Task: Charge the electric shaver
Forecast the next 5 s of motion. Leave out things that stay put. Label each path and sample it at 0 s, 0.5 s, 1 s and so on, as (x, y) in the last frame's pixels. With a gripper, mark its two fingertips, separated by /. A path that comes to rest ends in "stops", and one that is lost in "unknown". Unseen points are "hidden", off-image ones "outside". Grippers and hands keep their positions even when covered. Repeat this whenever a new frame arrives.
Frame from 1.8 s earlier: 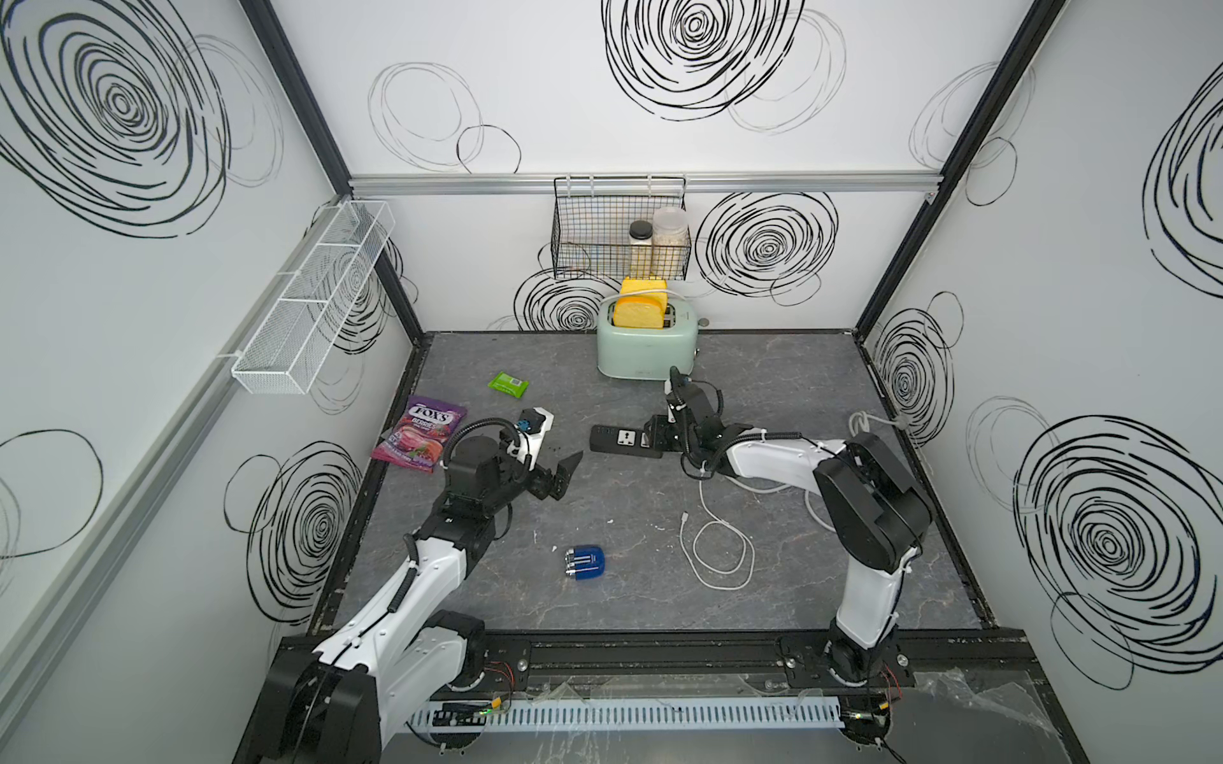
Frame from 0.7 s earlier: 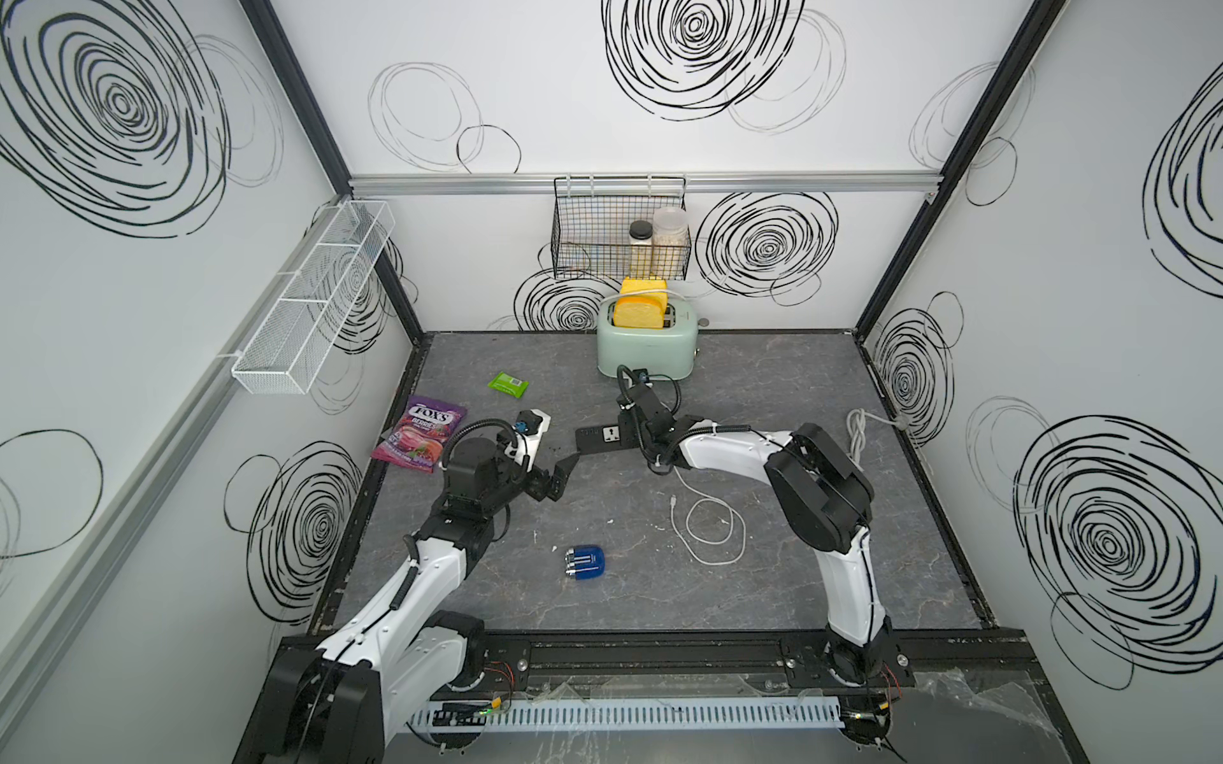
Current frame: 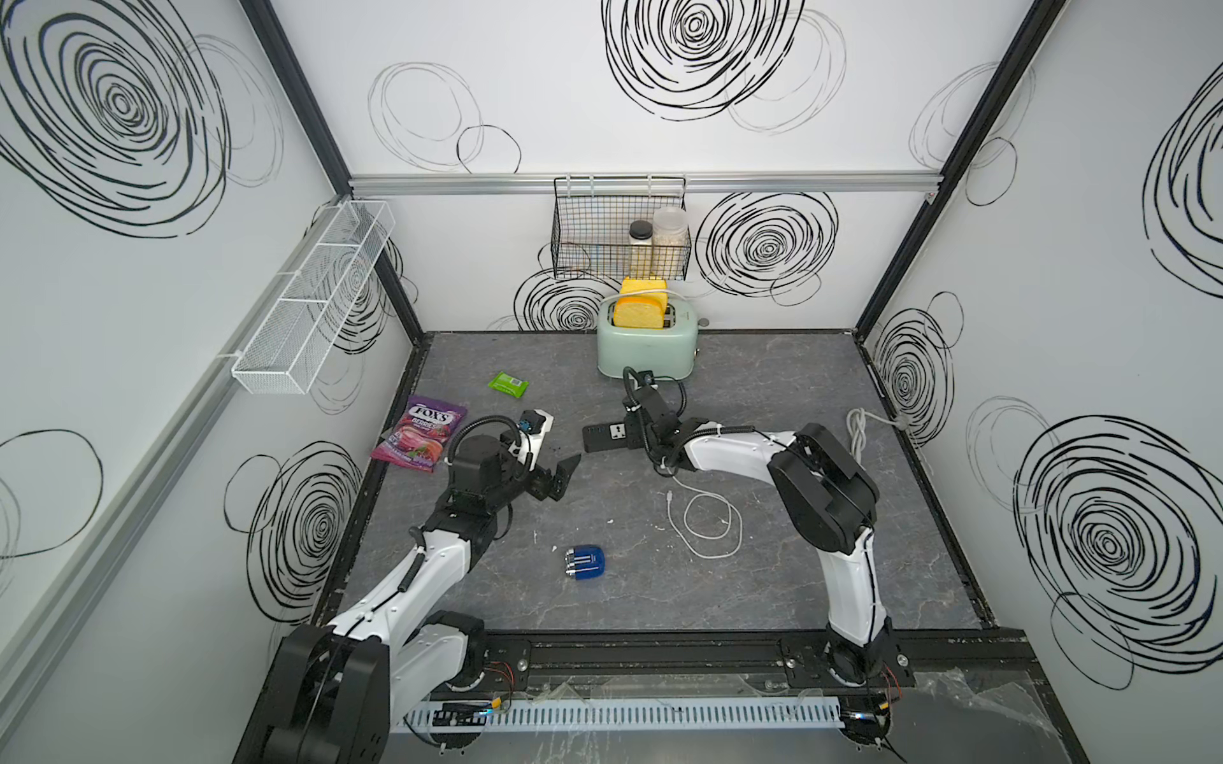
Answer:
robot's left gripper: (541, 434)/(578, 457) (549, 420)/(586, 446) (551, 419)/(587, 447) (551, 419)/(588, 447) (552, 419)/(588, 447) (550, 421)/(587, 448) (552, 418)/(589, 447) (571, 449)/(601, 485) (577, 460)/(603, 494) (626, 492)/(639, 530) (663, 501)/(666, 531)
robot's right gripper: (637, 426)/(655, 424) (636, 426)/(661, 427) (612, 445)/(652, 444) (629, 464)/(671, 457) (607, 481)/(639, 465) (585, 485)/(593, 459) (648, 529)/(671, 502) (661, 524)/(681, 513) (670, 518)/(672, 517) (686, 495)/(686, 494) (687, 504)/(687, 502)

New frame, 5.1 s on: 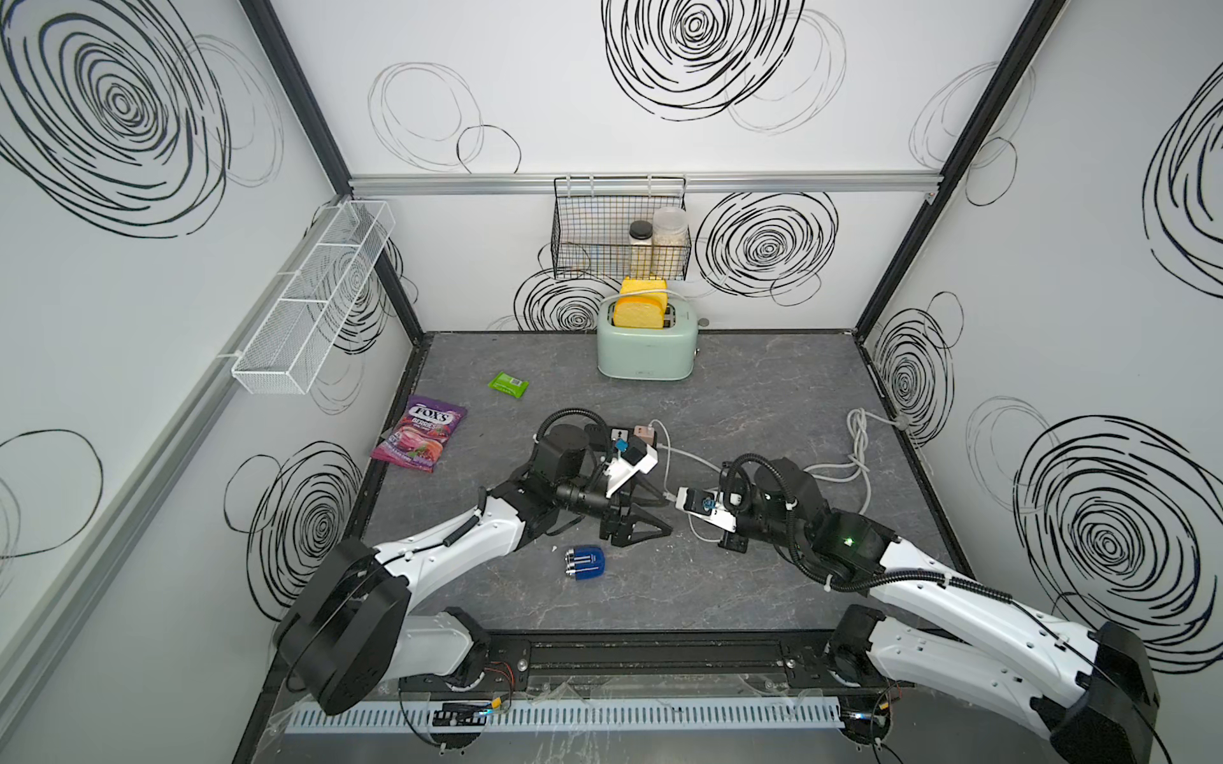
robot's left gripper: (668, 503)/(671, 532) (679, 504)/(682, 526) (673, 493)/(677, 512) (675, 497)/(675, 499) (671, 494)/(672, 496) (667, 485)/(670, 497) (661, 477)/(664, 490) (666, 487)/(668, 492) stops

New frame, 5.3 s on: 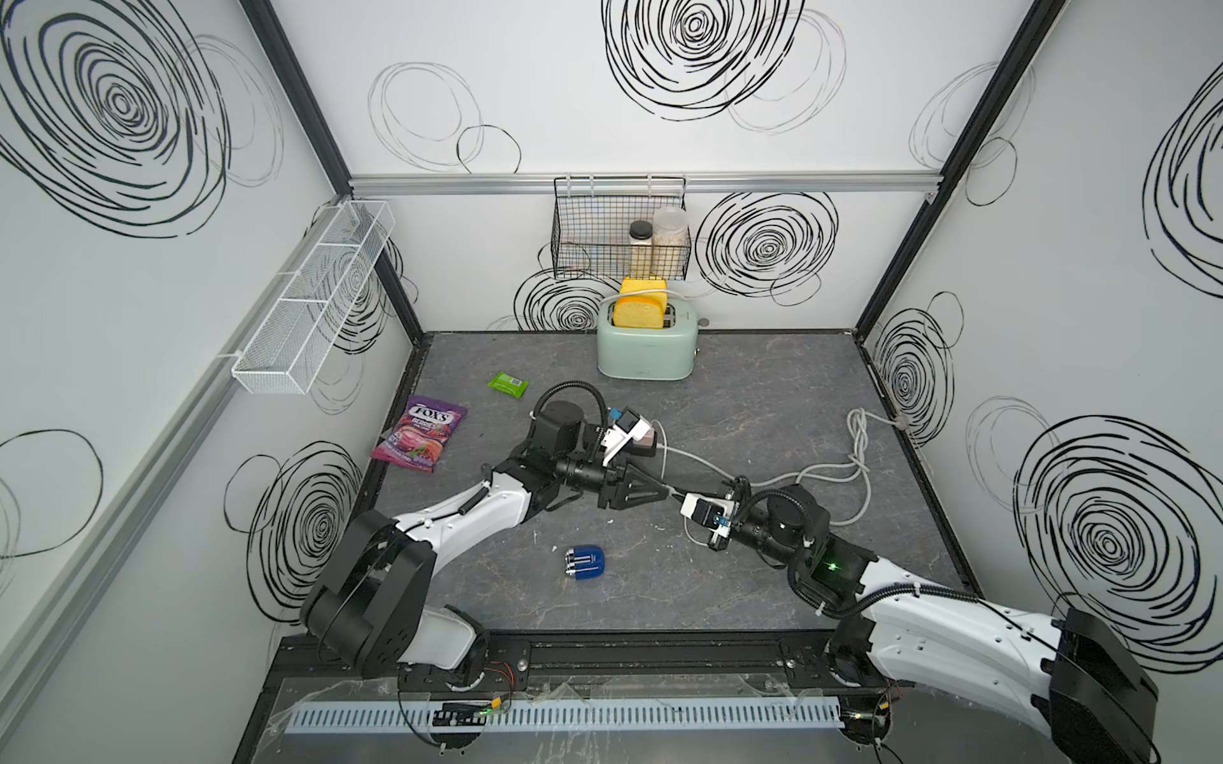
blue electric shaver: (585, 562) (585, 562) (585, 562) (601, 558) (620, 553) (640, 548) stops
robot's left gripper: (664, 485)/(666, 495) (612, 449)/(625, 503) (604, 521)/(601, 574) (590, 533)/(587, 585) (598, 542)/(598, 569) (640, 536)/(644, 564) (650, 521)/(666, 561) (635, 539)/(652, 582) (640, 538)/(652, 571) stops
robot's right gripper: (673, 493)/(674, 491) (713, 457)/(714, 456) (716, 459)/(718, 457) (716, 458)/(718, 457) (720, 458)/(721, 456) (732, 451)/(733, 450) stops

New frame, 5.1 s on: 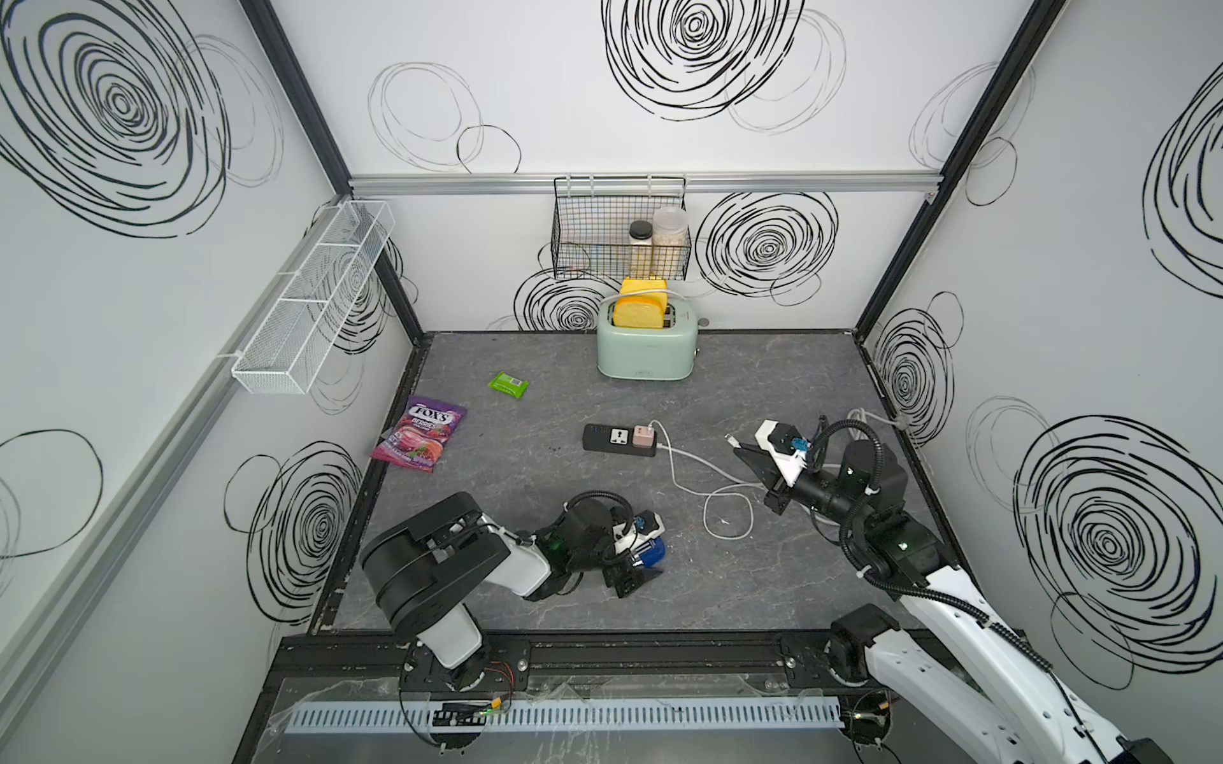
blue electric shaver: (648, 552) (648, 540) (648, 528) (648, 516) (644, 498) stops
white charging cable: (717, 489) (716, 490) (715, 490) (715, 491) (700, 502) (692, 508) stops
robot's left gripper: (642, 526)/(660, 573) (647, 532)/(659, 563) (644, 535)/(655, 562) (647, 502)/(659, 529) (651, 459)/(649, 491) (649, 475)/(645, 507) stops
robot's right gripper: (735, 449)/(736, 448) (734, 452)/(736, 451) (734, 454)/(735, 452) (724, 468)/(725, 466) (685, 496)/(686, 494) (685, 492)/(686, 490) (680, 501)/(681, 499) stops

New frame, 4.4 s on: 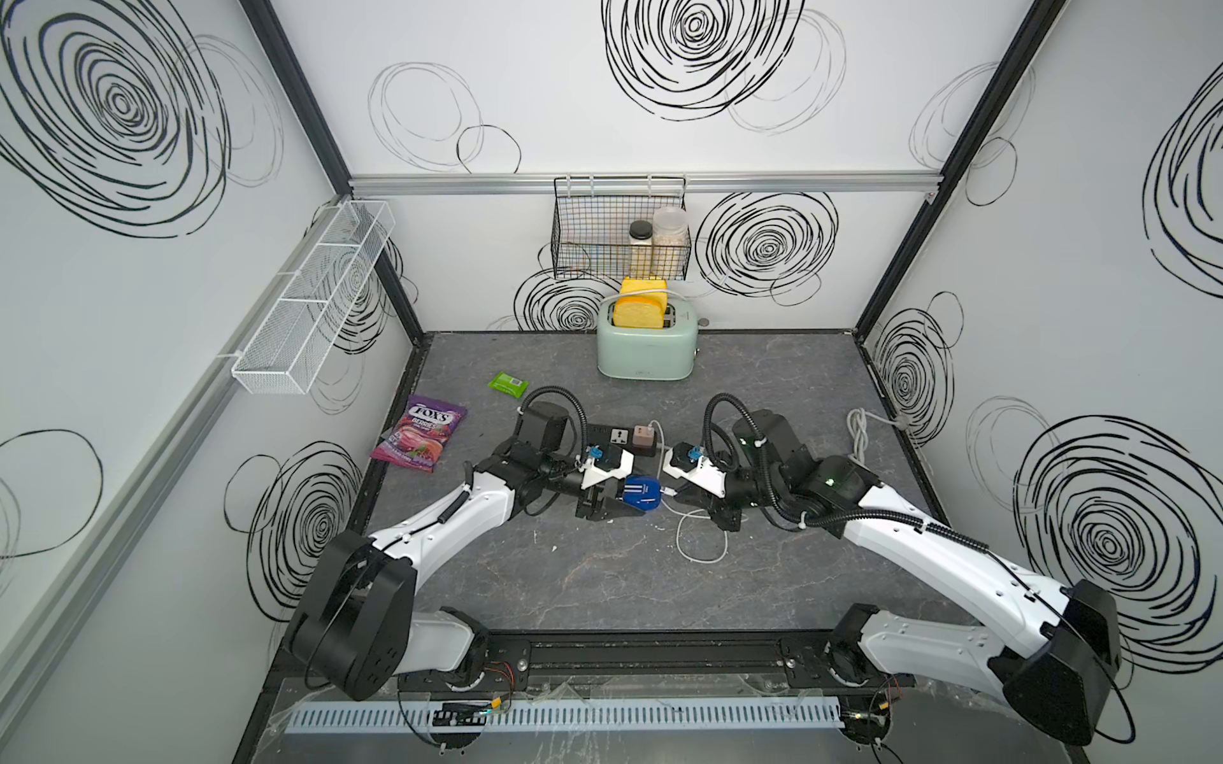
blue electric shaver: (640, 493) (640, 494) (640, 495) (640, 496) (640, 498) (640, 501) (640, 504) (644, 507) (636, 514) (632, 526) (628, 535)
robot's left gripper: (648, 479)/(644, 512) (648, 482)/(643, 515) (649, 484)/(645, 516) (649, 483)/(645, 515) (650, 483)/(645, 515) (650, 491)/(645, 523) (650, 494)/(646, 524) (656, 492)/(650, 524) (643, 500)/(640, 533) (636, 513)/(644, 542) (635, 528)/(645, 555)
robot's right gripper: (676, 499)/(676, 497) (674, 503)/(675, 501) (674, 506)/(675, 504) (674, 506)/(674, 504) (671, 505)/(671, 503) (669, 510)/(670, 508) (669, 514)/(669, 512) (666, 521)/(666, 519) (674, 507)/(681, 469) (706, 466)/(731, 421) (725, 455)/(756, 413)

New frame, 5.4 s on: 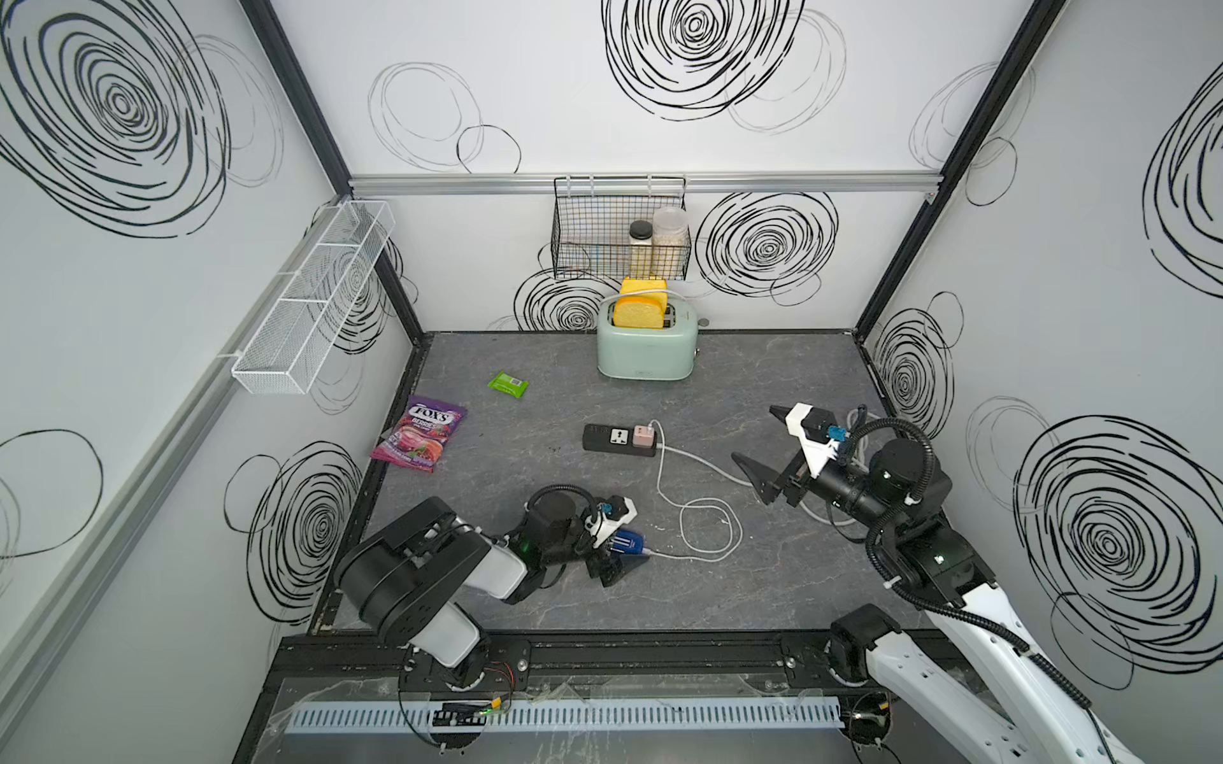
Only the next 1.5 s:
robot's left gripper: (629, 514)/(647, 558) (535, 405)/(580, 424) (482, 428)/(529, 432) (487, 434)/(532, 440)
robot's right gripper: (733, 453)/(769, 410) (781, 426)/(833, 419) (820, 445)/(871, 459) (790, 437)/(837, 440)

